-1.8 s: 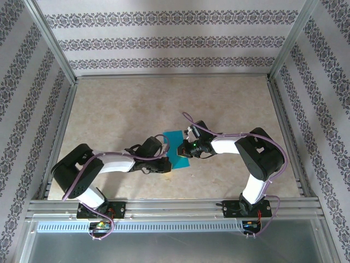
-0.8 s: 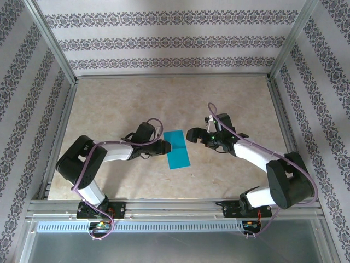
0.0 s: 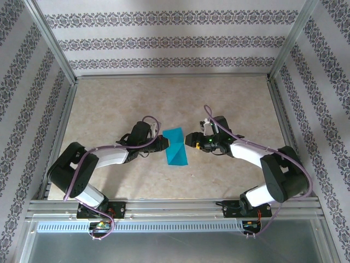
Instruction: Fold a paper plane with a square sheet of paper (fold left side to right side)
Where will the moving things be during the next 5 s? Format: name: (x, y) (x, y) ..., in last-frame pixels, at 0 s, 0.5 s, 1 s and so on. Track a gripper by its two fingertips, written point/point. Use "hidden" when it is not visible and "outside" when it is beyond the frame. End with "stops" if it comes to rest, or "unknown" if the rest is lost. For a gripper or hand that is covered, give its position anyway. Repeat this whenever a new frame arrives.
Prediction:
blue sheet of paper: (176, 147) (175, 146) (175, 142) (182, 121) (184, 109) (178, 112) (173, 115) (170, 124) (167, 136) (164, 148) (165, 150)
robot's left gripper: (169, 143)/(169, 143) (167, 143)/(167, 143) (163, 141)/(167, 141) (149, 130)/(159, 126) (167, 117)/(170, 115) (172, 117)/(172, 116) (169, 120)/(169, 120) (161, 133)/(161, 133) (151, 146)/(151, 147) (164, 155)/(164, 155) (170, 156)/(177, 157)
robot's right gripper: (184, 142)/(193, 145) (174, 142)/(180, 145) (174, 141)/(175, 141) (188, 113)/(189, 113) (183, 108)/(183, 108) (181, 108)/(181, 108) (190, 111)/(196, 110) (206, 132)/(224, 132) (218, 140)/(237, 142) (223, 141)/(242, 145) (220, 142)/(239, 146)

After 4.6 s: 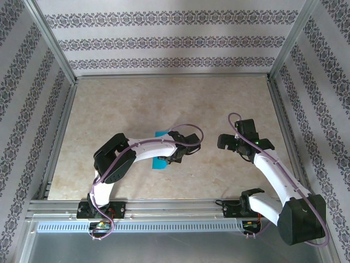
robot's left gripper: (166, 155)/(166, 155) (170, 156)/(179, 157) (169, 143)/(180, 142) (150, 147)/(160, 144) (151, 148)/(160, 144) (155, 152)/(160, 149) (158, 156)/(162, 154) (158, 156)/(162, 154) (160, 155)/(164, 153) (162, 152)/(167, 150) (164, 149)/(168, 147)
robot's right gripper: (222, 141)/(241, 145) (219, 143)/(238, 146) (209, 140)/(221, 144) (186, 149)/(187, 150) (176, 150)/(176, 150) stops

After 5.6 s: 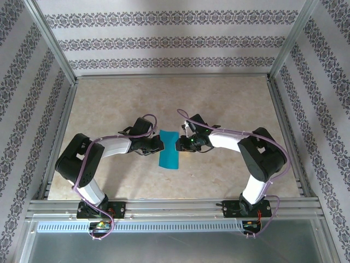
robot's left gripper: (164, 149)/(164, 149) (161, 150)/(161, 150) (163, 148)/(163, 148) (163, 148)/(163, 148) (161, 150)/(165, 148) (151, 139)/(156, 138) (164, 144)/(166, 143) (166, 147)/(167, 146) stops
robot's right gripper: (177, 148)/(182, 149) (179, 146)/(192, 142) (169, 177)/(177, 161) (161, 168)/(166, 157) (165, 164)/(166, 163) (166, 166)/(166, 165) (164, 166)/(164, 165) (166, 163)/(166, 163) (172, 160)/(172, 160) stops

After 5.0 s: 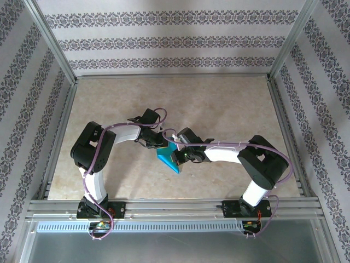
robot's left gripper: (166, 147)/(167, 146) (166, 147)/(167, 146) (166, 147)/(167, 146) (166, 146)/(168, 146) (166, 146)/(168, 146) (166, 146)/(168, 146) (166, 146)/(168, 146) (166, 146)/(168, 146) (166, 146)/(168, 146) (166, 140)/(170, 140) (155, 147)/(157, 146)

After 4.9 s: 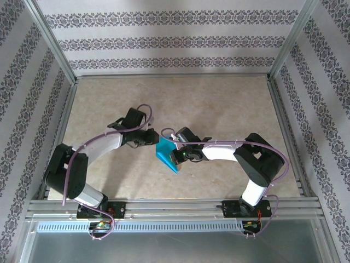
robot's left gripper: (156, 141)/(159, 140) (162, 154)/(164, 153) (165, 156)/(167, 156) stops
robot's right gripper: (173, 158)/(173, 158) (172, 158)/(172, 158) (172, 158)/(172, 158) (172, 158)/(172, 158) (172, 158)/(172, 158) (172, 157)/(174, 157) (176, 152)/(179, 152) (172, 170)/(173, 170) stops

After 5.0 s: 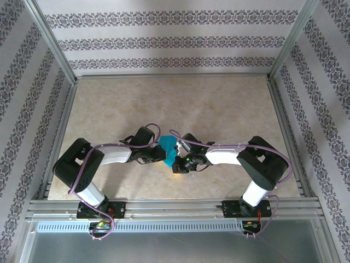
robot's left gripper: (164, 158)/(166, 158) (164, 158)/(165, 158) (164, 158)/(166, 158) (164, 158)/(166, 157) (163, 157)/(165, 156) (164, 163)/(166, 162) (169, 163)/(171, 163) (170, 162)/(171, 162) (169, 161)/(170, 161) (163, 155)/(164, 154) (154, 149)/(155, 149)

